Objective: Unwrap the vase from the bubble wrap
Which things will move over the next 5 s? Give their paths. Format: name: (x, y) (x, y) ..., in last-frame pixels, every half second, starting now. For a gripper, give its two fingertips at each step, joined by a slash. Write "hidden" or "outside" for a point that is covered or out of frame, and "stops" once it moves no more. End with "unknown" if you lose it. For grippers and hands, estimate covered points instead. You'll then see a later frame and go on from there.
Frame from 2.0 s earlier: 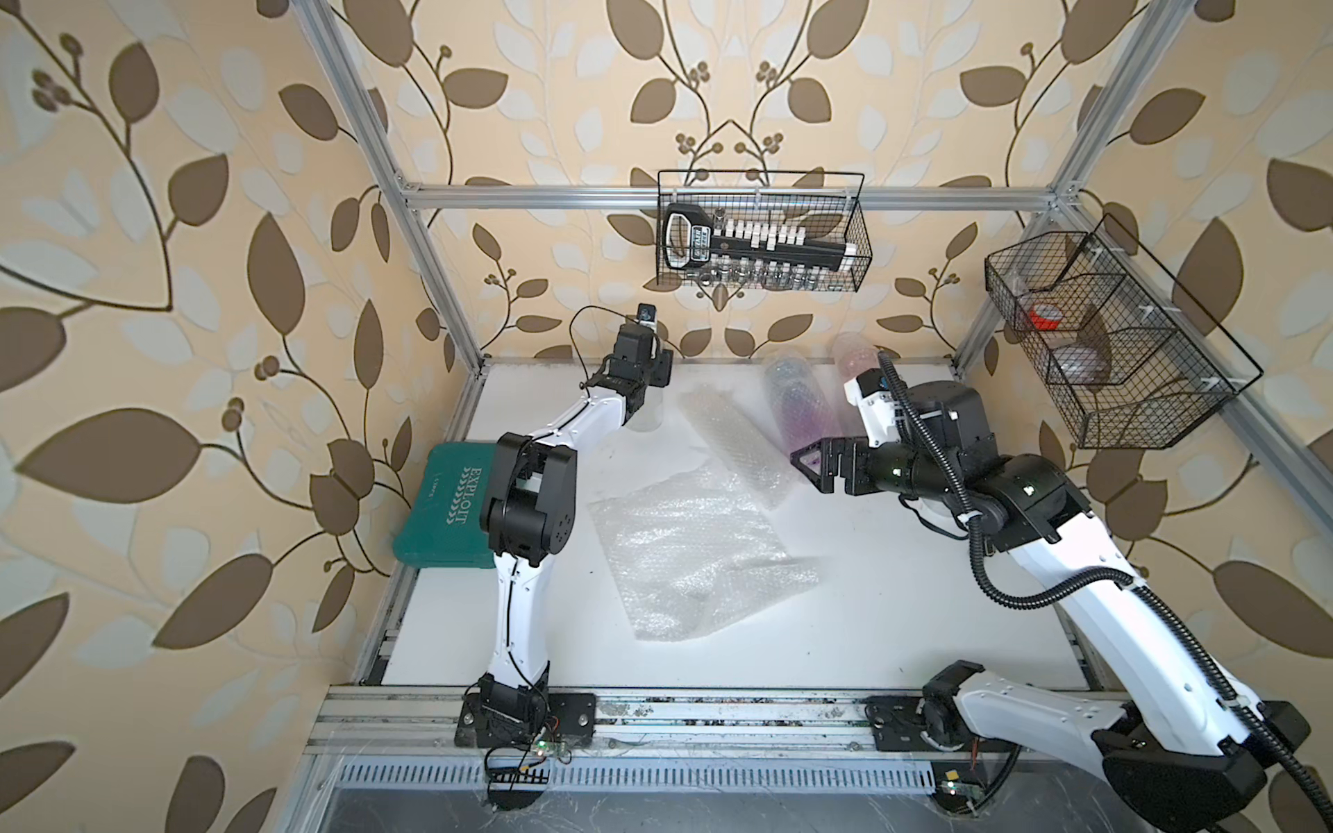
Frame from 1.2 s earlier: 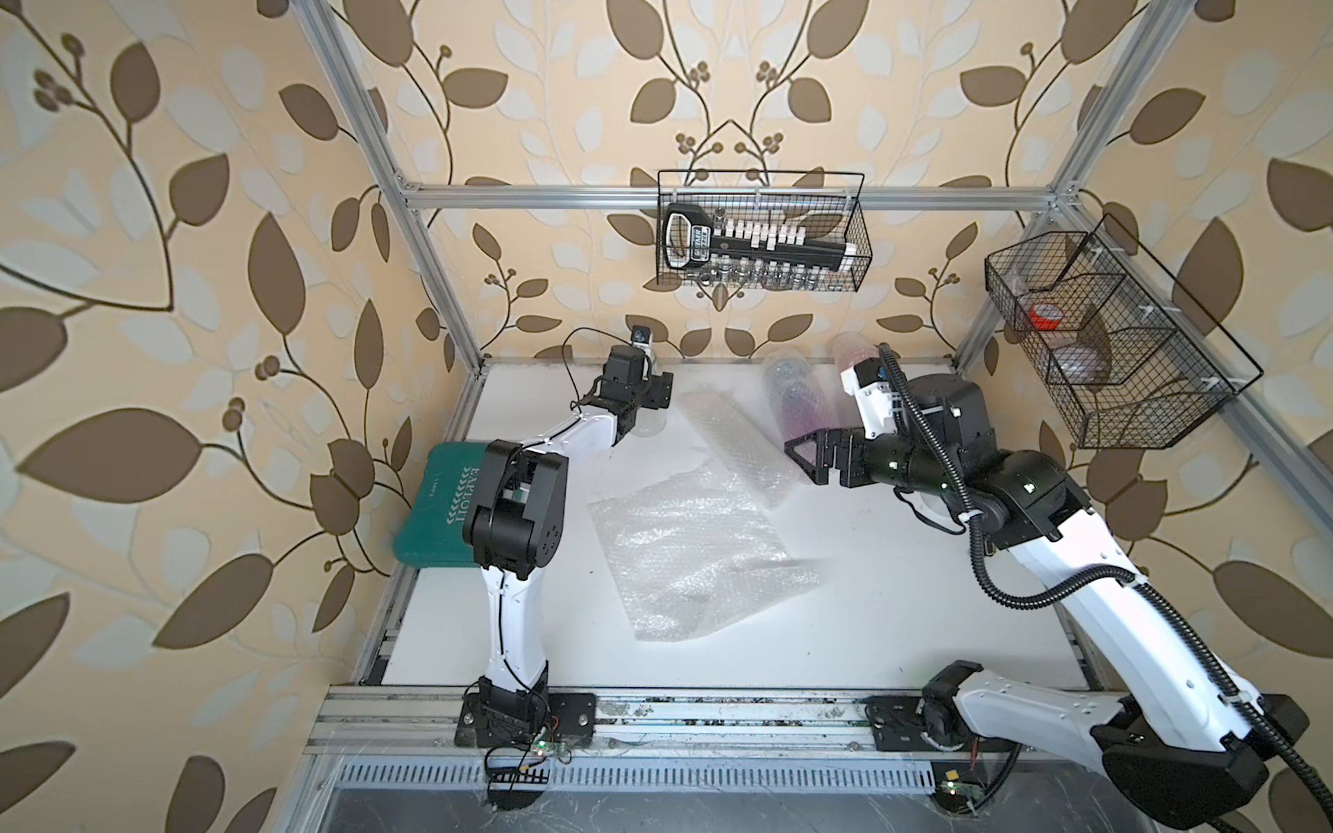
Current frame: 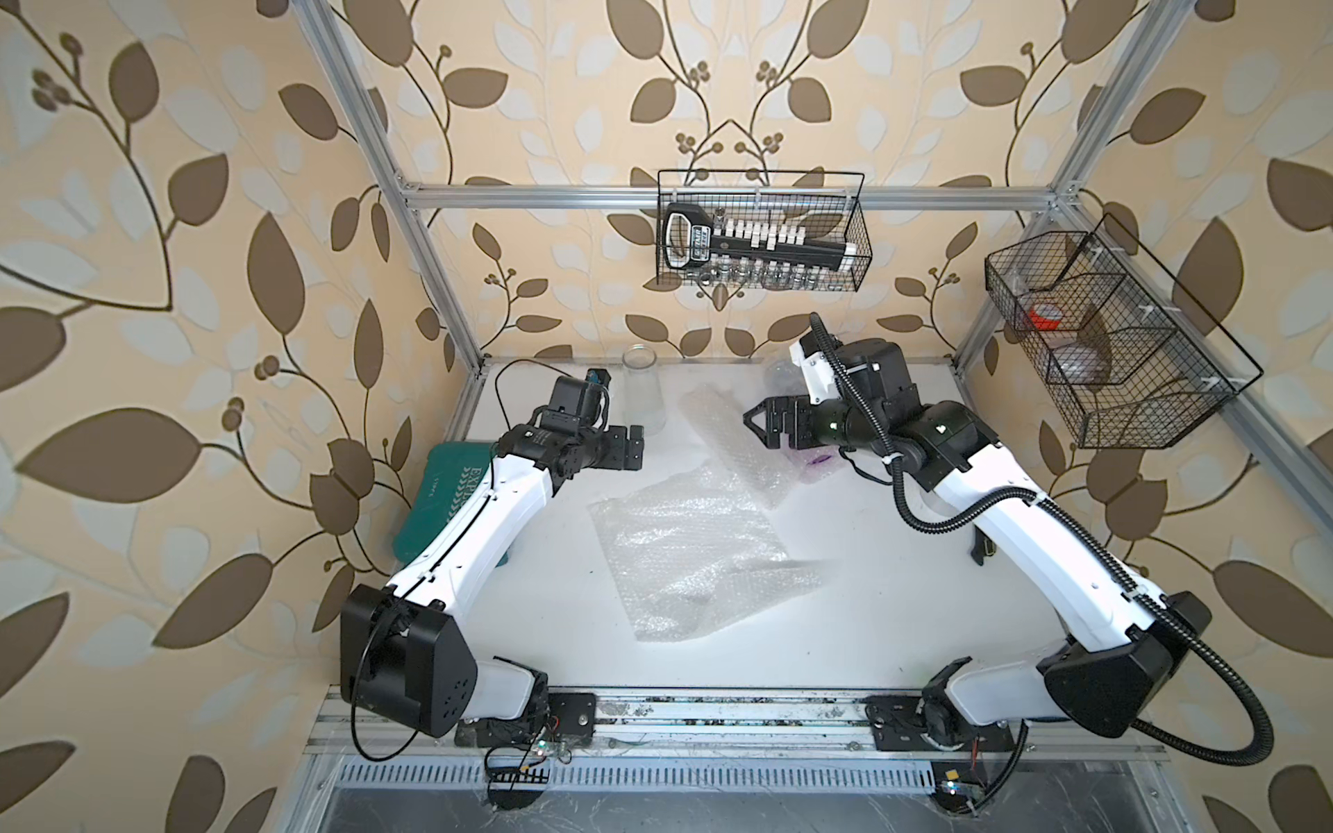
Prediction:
bubble wrap sheet: (698, 552) (698, 552) (698, 552) (700, 556) (660, 554) (541, 539) (533, 542) (524, 544) stops
robot's left gripper: (589, 443)/(641, 445) (584, 524)/(633, 512) (593, 532)/(630, 517) (602, 538)/(614, 532) (565, 520)/(565, 520) (434, 501)/(434, 500) (409, 550)/(426, 528) (432, 506)/(484, 467) (577, 520)/(634, 503) (594, 538)/(651, 518) (606, 561)/(661, 551)
robot's right gripper: (745, 418)/(793, 414) (740, 465)/(784, 452) (747, 467)/(789, 450) (753, 474)/(794, 457) (747, 474)/(789, 457) (747, 453)/(790, 436) (739, 455)/(782, 441) (741, 449)/(787, 440) (754, 459)/(799, 451) (755, 470)/(790, 466) (753, 498)/(756, 498)

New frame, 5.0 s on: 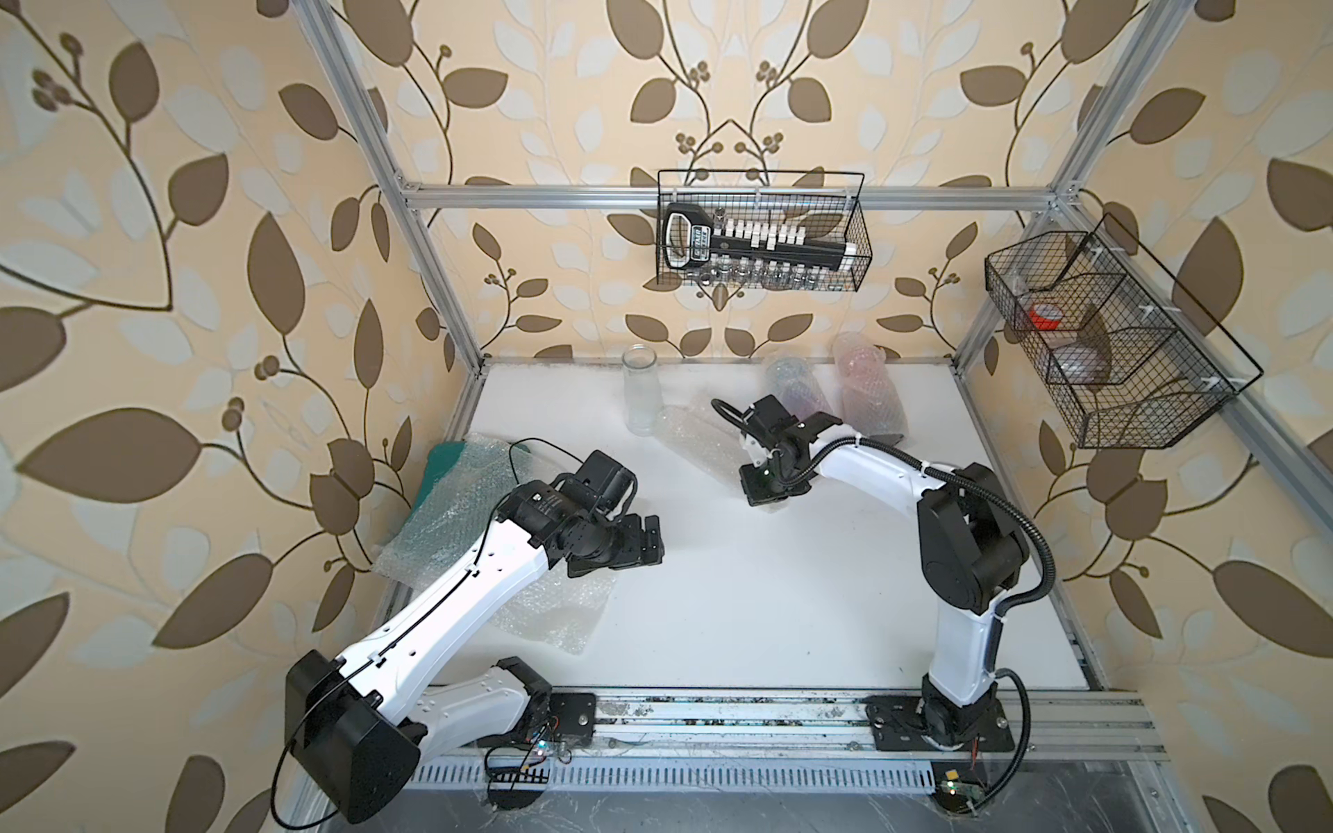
bubble wrap sheet: (721, 454) (728, 506) (734, 528) (739, 532) (743, 534) (746, 535) (748, 535) stops
clear ribbed glass vase: (721, 454) (728, 509) (734, 533) (741, 537) (744, 540) (745, 541) (746, 541) (741, 543) (738, 545) stops
robot's left gripper: (606, 560)/(661, 551) (634, 559)/(685, 548) (654, 549)/(703, 535) (701, 535)/(747, 526) (714, 538)/(747, 531) (722, 536)/(743, 531) (731, 532)/(732, 532) (720, 537)/(721, 537) (685, 544)/(712, 543) (711, 514)/(755, 520) (714, 522)/(731, 524)
robot's right gripper: (753, 498)/(756, 498) (754, 561)/(757, 560) (724, 597)/(753, 586) (775, 535)/(806, 539) (765, 545)/(790, 549) (769, 557)/(782, 559) (774, 559)/(776, 559) (788, 568)/(790, 568) stops

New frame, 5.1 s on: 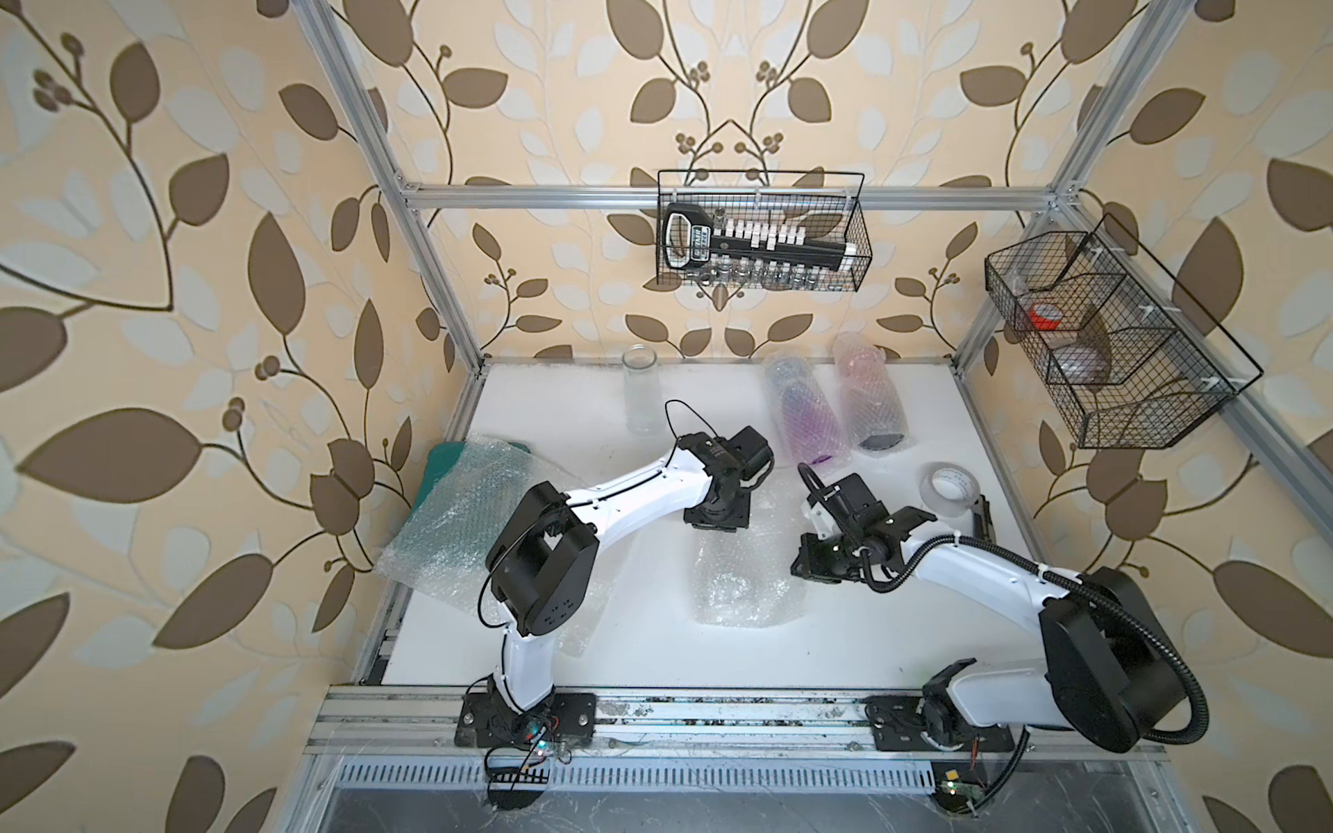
bubble wrap sheet: (750, 546) (746, 547) (739, 546) (728, 548) (724, 548) (719, 548) (704, 550) (693, 552) stops
clear ribbed glass vase: (727, 546) (715, 546) (706, 546) (697, 548) stops
robot's left gripper: (715, 523)/(726, 524) (696, 531)/(696, 531) (663, 543)/(666, 543) (628, 521)/(672, 520) (659, 515)/(708, 516) (665, 517)/(673, 517) (609, 540)/(619, 538) (575, 539)/(620, 530) (624, 489)/(676, 481) (661, 500)/(707, 491) (664, 514)/(702, 507)
robot's right gripper: (792, 571)/(797, 572) (796, 573)/(802, 574) (798, 571)/(804, 572) (780, 524)/(804, 523) (749, 548)/(758, 548) (755, 557)/(764, 557) (756, 559)/(765, 560) (758, 556)/(769, 558) (749, 518)/(780, 518) (757, 515)/(799, 512) (764, 511)/(807, 509)

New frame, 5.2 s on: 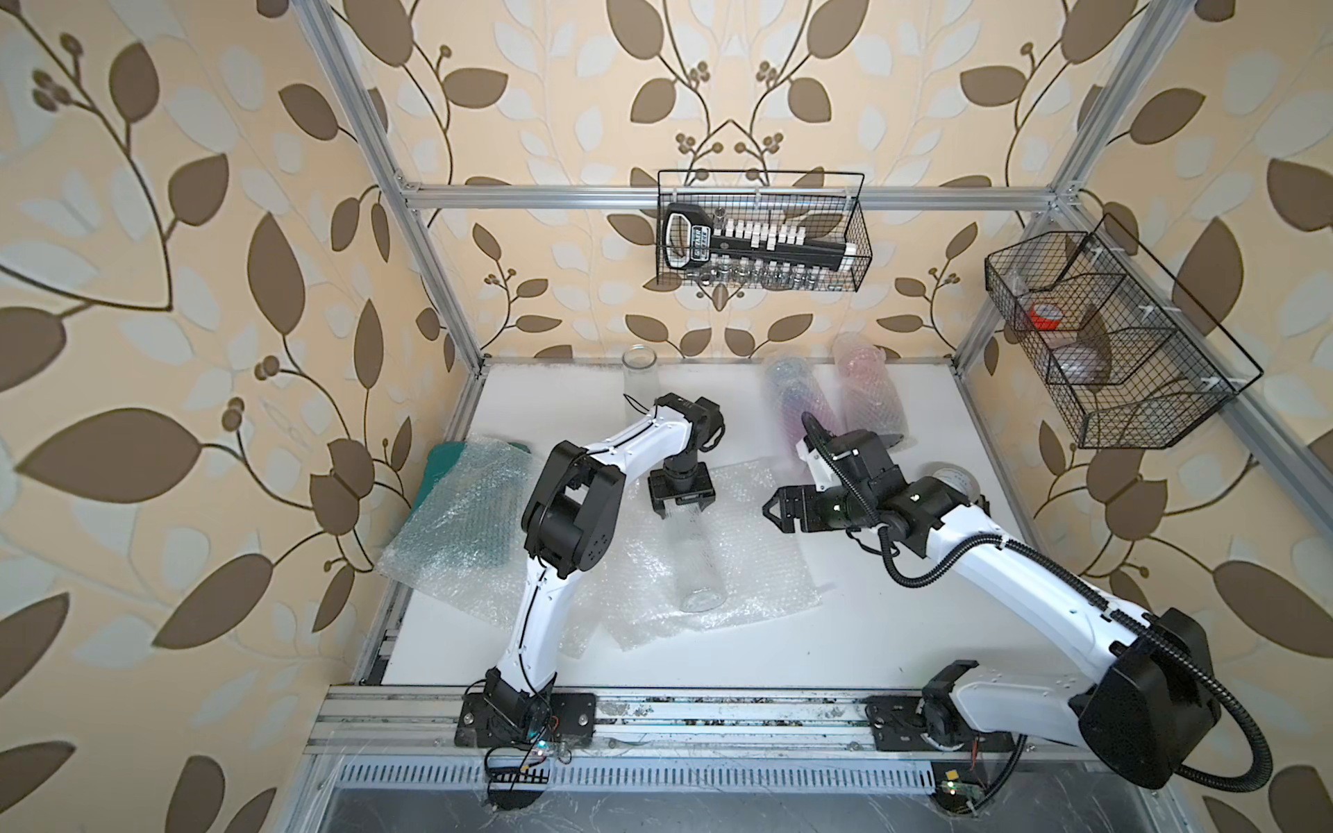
clear ribbed glass vase: (692, 548) (688, 548) (689, 530) (699, 485) (708, 439) (720, 409) (717, 391) stops
robot's left gripper: (666, 516)/(699, 510) (665, 517)/(698, 512) (673, 506)/(709, 506) (670, 478)/(706, 484) (700, 384)/(737, 392) (706, 356)/(740, 362) (708, 348)/(739, 354) (703, 345)/(744, 351) (701, 352)/(746, 361) (695, 353)/(742, 364) (695, 377)/(744, 398)
robot's right gripper: (765, 511)/(808, 508) (767, 508)/(810, 507) (772, 511)/(815, 510) (781, 516)/(825, 518) (798, 540)/(847, 547) (816, 520)/(865, 519) (804, 504)/(849, 497) (800, 494)/(843, 482) (797, 484)/(841, 472) (813, 467)/(861, 460) (832, 437)/(886, 440)

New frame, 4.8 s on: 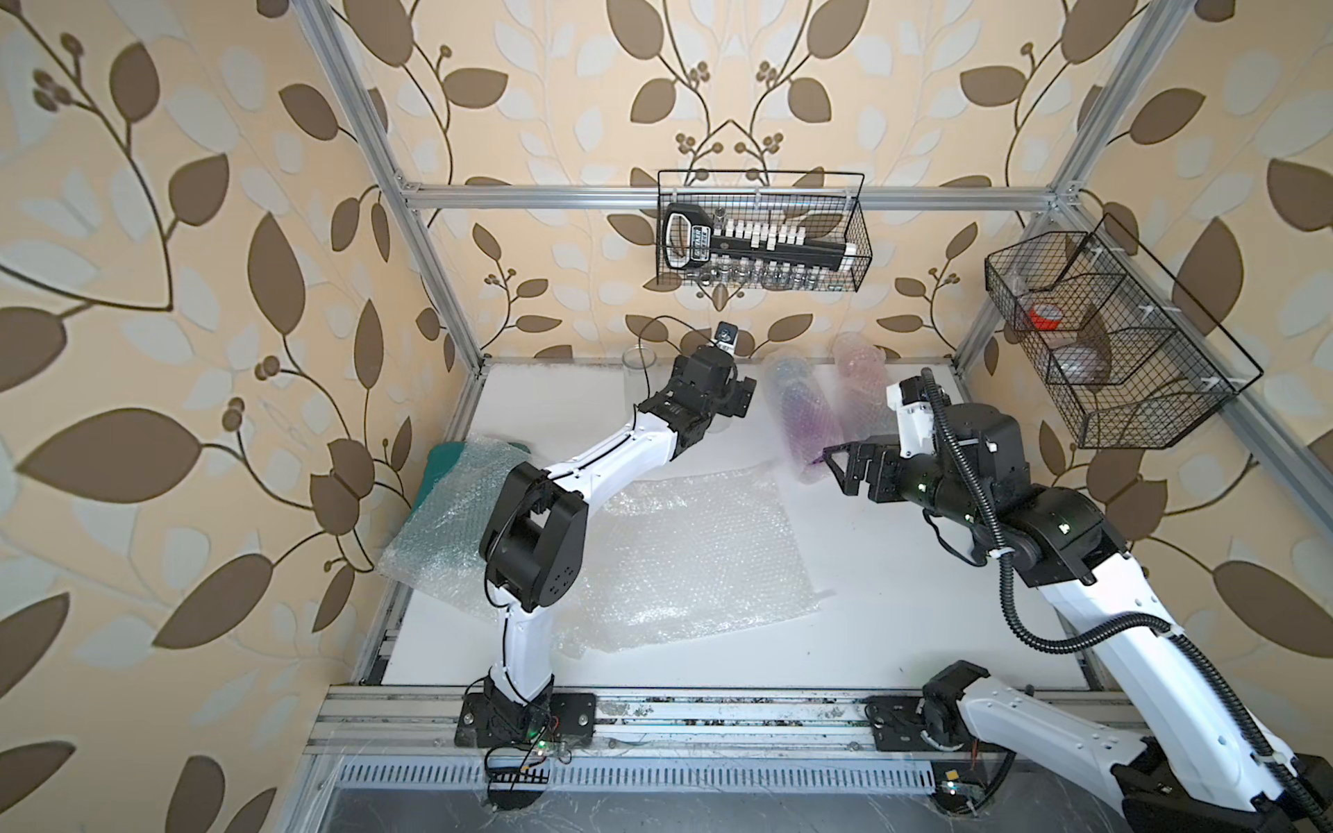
bubble wrap sheet: (685, 556) (685, 556) (685, 556) (687, 555) (691, 554) (660, 544) (598, 531) (545, 521) (532, 522) (524, 522) (521, 521)
robot's left gripper: (697, 365)/(745, 381) (655, 422)/(710, 439) (566, 552)/(623, 540) (569, 581)/(615, 566) (590, 573)/(616, 563) (602, 554)/(603, 553) (535, 488)/(536, 488) (461, 496)/(462, 495) (444, 496)/(475, 487) (478, 487)/(536, 472) (654, 523)/(704, 512)
robot's right gripper: (825, 452)/(878, 452) (827, 437)/(881, 441) (770, 466)/(818, 464) (755, 476)/(798, 469) (753, 479)/(797, 472) (754, 480)/(797, 472) (753, 480)/(797, 473) (753, 480)/(798, 473) (758, 475)/(804, 468) (801, 449)/(850, 455) (804, 450)/(848, 461)

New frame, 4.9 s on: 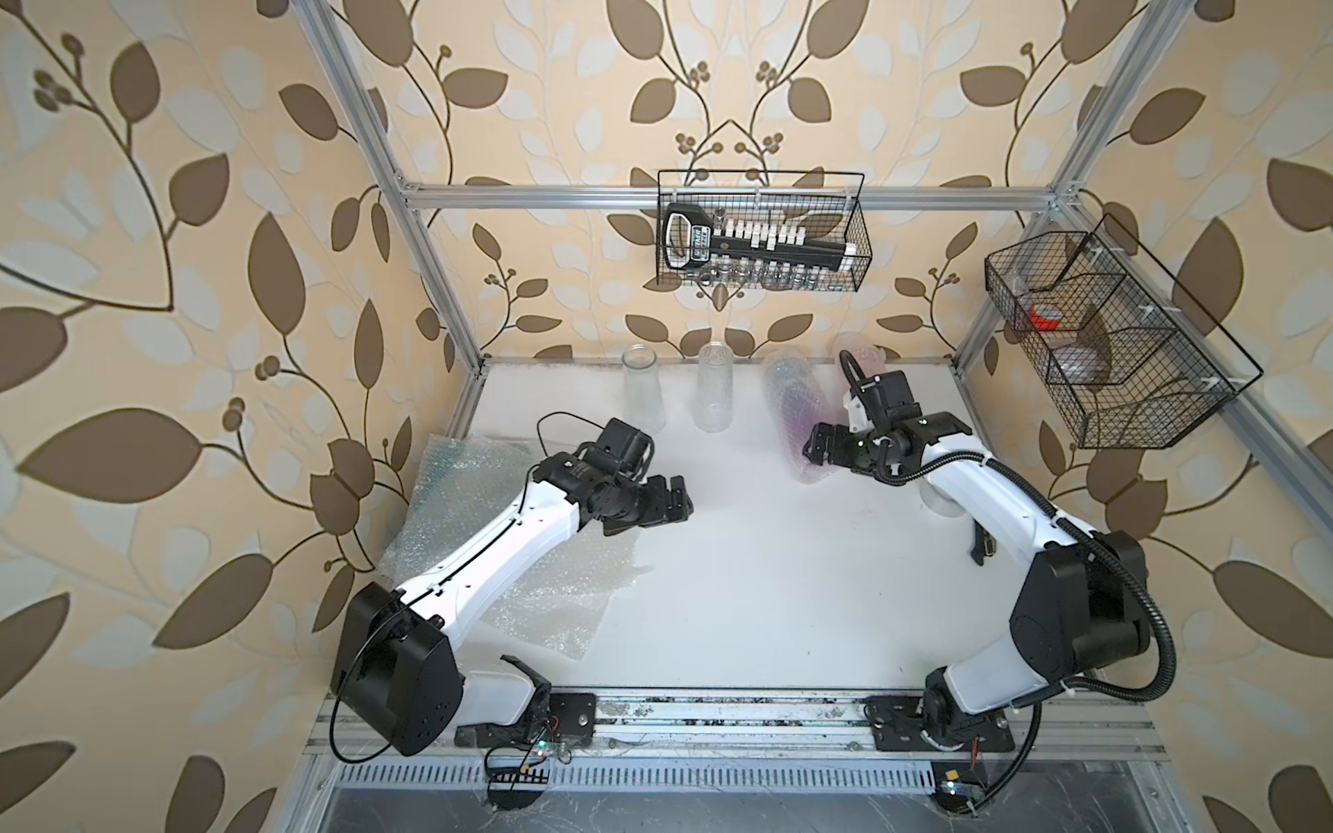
purple vase in bubble wrap: (802, 414) (802, 414) (804, 419) (806, 454) (806, 497) (807, 507) (810, 508) (803, 510) (778, 525) stops
robot's left gripper: (640, 518)/(690, 507) (678, 526)/(727, 514) (672, 531)/(721, 518) (661, 540)/(712, 527) (661, 546)/(712, 533) (663, 540)/(715, 529) (689, 526)/(740, 516) (699, 529)/(749, 519) (708, 519)/(759, 509) (728, 532)/(783, 539) (739, 556)/(764, 562)
robot's right gripper: (805, 451)/(852, 462) (798, 451)/(823, 460) (807, 447)/(809, 448) (818, 486)/(820, 487) (793, 557)/(801, 559) (804, 560)/(834, 567) (856, 489)/(882, 510) (809, 498)/(835, 515) (771, 530)/(798, 542) (803, 538)/(828, 555) (811, 585)/(833, 606)

